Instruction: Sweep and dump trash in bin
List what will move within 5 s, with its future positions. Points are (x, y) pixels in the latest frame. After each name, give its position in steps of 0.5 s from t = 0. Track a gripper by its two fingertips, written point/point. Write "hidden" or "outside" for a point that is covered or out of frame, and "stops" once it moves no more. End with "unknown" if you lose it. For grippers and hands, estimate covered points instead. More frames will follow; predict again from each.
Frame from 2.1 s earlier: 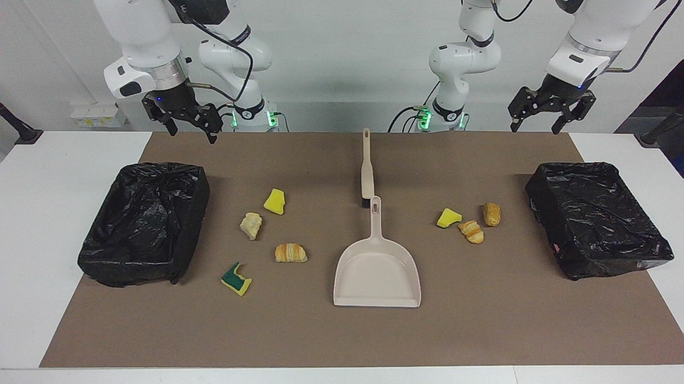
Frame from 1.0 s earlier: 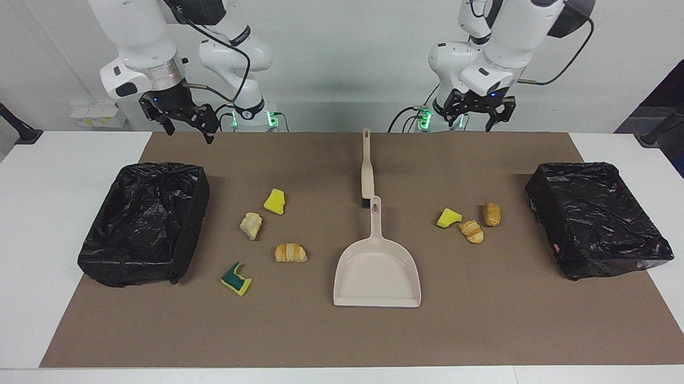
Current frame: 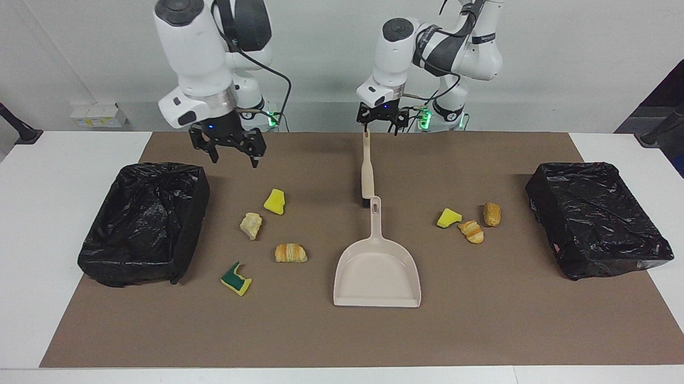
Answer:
beige dustpan: (377, 268) (377, 268) (377, 268) (377, 268) (374, 268) (373, 269) (375, 264) (366, 245) (366, 232) (371, 225) (375, 221)
beige hand brush: (367, 172) (367, 172) (367, 172) hidden hidden hidden (421, 141) (507, 172) (530, 191) (510, 201) (476, 209)
striped croissant piece: (471, 231) (471, 231) (471, 231) (471, 231) (471, 231) (471, 231) (471, 231) (471, 231) (471, 231) (471, 231) (457, 236)
brown bread roll: (492, 214) (492, 214) (492, 214) (492, 214) (492, 214) (492, 214) (492, 214) (492, 214) (492, 214) (490, 215) (463, 219)
robot's left gripper: (353, 141)/(379, 143) (353, 147)/(378, 148) (361, 148)/(368, 149) (362, 147)/(369, 147) (372, 133)/(379, 134) (404, 110)/(411, 112) (447, 115)/(454, 116) (501, 144)/(510, 143) (517, 159)/(525, 159) (496, 167)/(503, 167) (459, 178)/(466, 176)
robot's right gripper: (275, 185)/(310, 189) (332, 202)/(364, 206) (355, 217)/(386, 219) (363, 227)/(384, 228) (368, 229)/(378, 229) (362, 227)/(373, 227) (351, 225)/(360, 221) (333, 223)/(337, 215) (329, 227)/(330, 219) (332, 221)/(333, 213) (337, 220)/(337, 212)

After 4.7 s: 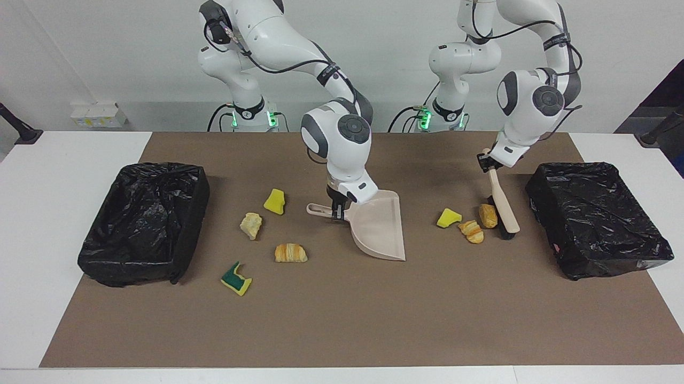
beige dustpan: (373, 223) (376, 220) (378, 219) (379, 219) (379, 219) (379, 219) (379, 219) (379, 219) (376, 220) (347, 217) (278, 203)
beige hand brush: (501, 205) (458, 207) (419, 201) (403, 196) (412, 195) (425, 205) (417, 215) (415, 211) (414, 194) (431, 178) (421, 171)
yellow sponge wedge: (449, 218) (424, 219) (387, 220) (370, 220) (366, 221) (366, 221) (366, 221) (365, 220) (361, 219) (334, 215) (266, 202)
striped croissant piece: (471, 231) (443, 238) (416, 242) (408, 243) (408, 243) (408, 242) (404, 234) (402, 232) (388, 226) (363, 222) (298, 208)
brown bread roll: (488, 215) (445, 218) (404, 217) (383, 218) (380, 218) (379, 218) (379, 218) (379, 217) (376, 212) (349, 209) (282, 194)
robot's left gripper: (485, 171)/(492, 170) (444, 177)/(451, 176) (406, 169)/(413, 169) (388, 160)/(395, 160) (414, 164)/(422, 165) (425, 190)/(433, 191) (419, 176)/(426, 178) (407, 166)/(414, 168) (417, 152)/(425, 154) (424, 139)/(432, 139) (408, 134)/(417, 133)
robot's right gripper: (335, 220)/(336, 212) (338, 220)/(338, 212) (339, 219)/(339, 211) (340, 219)/(340, 211) (340, 219)/(340, 211) (340, 219)/(340, 211) (340, 219)/(340, 211) (340, 219)/(340, 211) (339, 221)/(339, 212) (315, 218)/(315, 210) (226, 198)/(229, 189)

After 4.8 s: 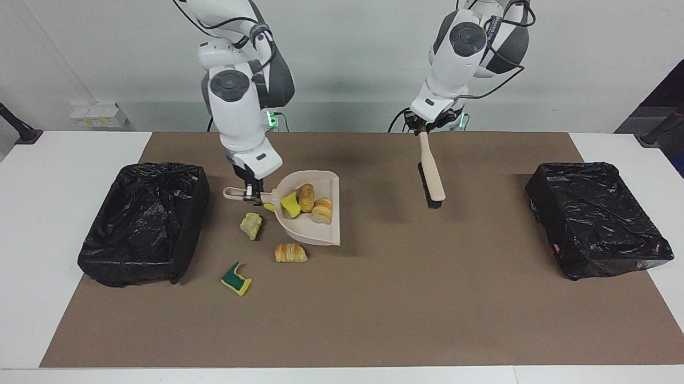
beige dustpan: (302, 206) (228, 196) (179, 191) (144, 193) (129, 199) (129, 197) (110, 185) (99, 180) (90, 178) (83, 176) (88, 180)
beige hand brush: (430, 171) (405, 171) (391, 173) (385, 175) stops
yellow sponge wedge: (291, 205) (218, 195) (167, 189) (133, 189) (128, 196) (144, 198) (135, 192) (127, 189) (123, 189) (121, 191) (135, 215)
striped croissant piece: (322, 211) (249, 202) (199, 198) (164, 202) (153, 214) (168, 223) (172, 226) stops
brown bread roll: (306, 197) (235, 187) (185, 182) (154, 184) (155, 194) (174, 197) stops
robot's left gripper: (417, 134)/(425, 134) (389, 140)/(396, 140) (375, 149)/(382, 148) (374, 152)/(381, 152) (371, 149)/(378, 149) (372, 148)/(379, 148) (367, 148)/(389, 146) (377, 156)/(402, 152) (421, 163)/(448, 161) (469, 164)/(497, 164) (515, 155)/(547, 154)
robot's right gripper: (258, 205)/(260, 196) (157, 186)/(162, 178) (99, 175)/(106, 166) (76, 169)/(84, 161) (84, 177)/(91, 168) (81, 169)/(88, 160) (63, 155)/(71, 146) (55, 148)/(63, 139) (50, 146)/(56, 136) (41, 144)/(47, 134) (49, 147)/(56, 137)

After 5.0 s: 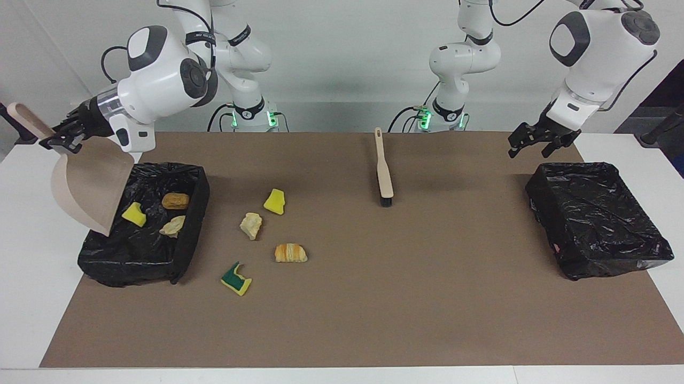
beige dustpan: (85, 179) (155, 205) (242, 229) (279, 231) (314, 243) (375, 267) (403, 260) stops
robot's left gripper: (514, 155)/(546, 155) (506, 147)/(541, 149) (517, 137)/(553, 138) (517, 137)/(554, 137) (516, 136)/(553, 137) (514, 136)/(550, 138) (512, 136)/(549, 138) (512, 136)/(549, 138) (512, 136)/(548, 138) (507, 136)/(543, 138) (506, 135)/(542, 137)
robot's right gripper: (48, 146)/(54, 136) (110, 170)/(118, 162) (203, 189)/(214, 184) (283, 192)/(294, 190) (334, 215)/(345, 215) (384, 223)/(395, 222) (395, 219)/(406, 218) (388, 221)/(409, 220) (369, 192)/(404, 191) (371, 166)/(403, 163) (374, 149)/(401, 148)

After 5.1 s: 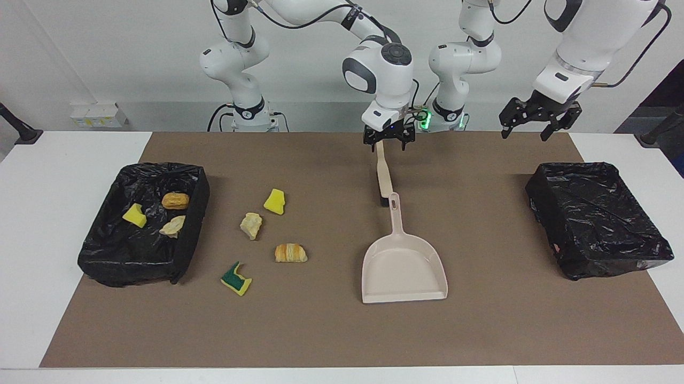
beige hand brush: (384, 172) (384, 172) (384, 172) (384, 172) (370, 174) (318, 173) (278, 174) (257, 182) (263, 197) (289, 213) (285, 229)
yellow sponge chunk: (275, 202) (275, 202) (275, 202) (275, 202) (275, 202) (275, 202) (275, 202) (275, 202) (284, 207) (304, 223) (308, 236)
pale pastry piece: (251, 225) (251, 225) (251, 225) (251, 225) (251, 225) (251, 225) (251, 225) (251, 225) (257, 232) (269, 253) (273, 269)
striped bread piece: (291, 253) (291, 253) (291, 253) (291, 253) (291, 253) (291, 253) (291, 253) (291, 253) (291, 253) (295, 257) (301, 263)
robot's left gripper: (505, 135)/(542, 137) (504, 134)/(540, 136) (504, 134)/(540, 136) (504, 136)/(541, 138) (468, 159)/(505, 162) (429, 195)/(463, 198) (384, 217)/(415, 218) (382, 215)/(411, 215) (379, 212)/(408, 213) (392, 217)/(405, 217) (406, 211)/(417, 213)
robot's right gripper: (372, 149)/(397, 148) (365, 147)/(389, 146) (373, 148)/(384, 147) (376, 149)/(383, 148) (375, 149)/(382, 149) (332, 145)/(339, 146) (293, 142)/(299, 145) (272, 152)/(278, 157) (282, 168)/(288, 172) (311, 186)/(318, 190) (307, 190)/(314, 193)

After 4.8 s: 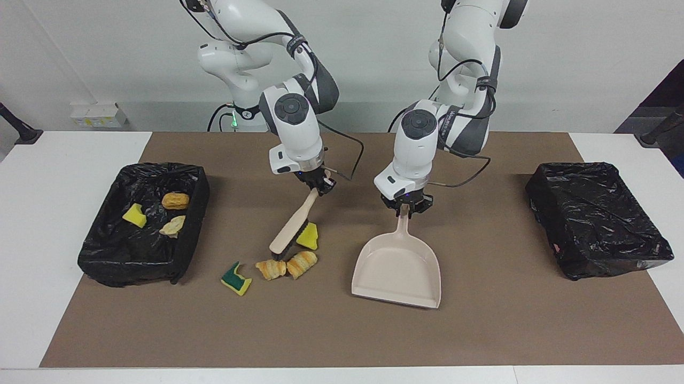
beige dustpan: (398, 266) (410, 251) (419, 235) (410, 227) (404, 222) (404, 221) (404, 221) (404, 221) (404, 224) (404, 229) (405, 230)
beige hand brush: (293, 226) (270, 236) (202, 258) (239, 258) (272, 255) (319, 236) (359, 216) (376, 205) (351, 220) (323, 242) (342, 257)
yellow sponge chunk: (308, 236) (308, 236) (308, 236) (310, 234) (312, 234) (336, 219) (357, 207) (370, 201) (375, 205) (374, 213) (374, 217)
pale pastry piece: (271, 269) (275, 269) (272, 269) (287, 264) (306, 260) (348, 265) (376, 268) stops
striped bread piece: (301, 263) (301, 263) (301, 263) (315, 259) (330, 253) (356, 244) (385, 235) (411, 226) (412, 228) (416, 230) (417, 231)
green and yellow sponge: (236, 278) (236, 278) (236, 278) (264, 274) (290, 269) (333, 257) (372, 247) (398, 246) (400, 249) (407, 254) (410, 257)
robot's left gripper: (398, 216)/(408, 217) (437, 199)/(447, 204) (456, 198)/(463, 205) (447, 197)/(453, 204) (441, 193)/(447, 200) (441, 192)/(447, 199) (441, 192)/(446, 199) (440, 192)/(446, 199) (439, 192)/(445, 200) stops
robot's right gripper: (315, 191)/(321, 194) (276, 199)/(284, 201) (207, 215)/(216, 216) (215, 224)/(224, 224) (277, 212)/(286, 212) (317, 202)/(325, 201) (358, 178)/(366, 177) (371, 171)/(378, 170) (350, 184)/(358, 183) (305, 212)/(313, 210) (324, 235)/(332, 233)

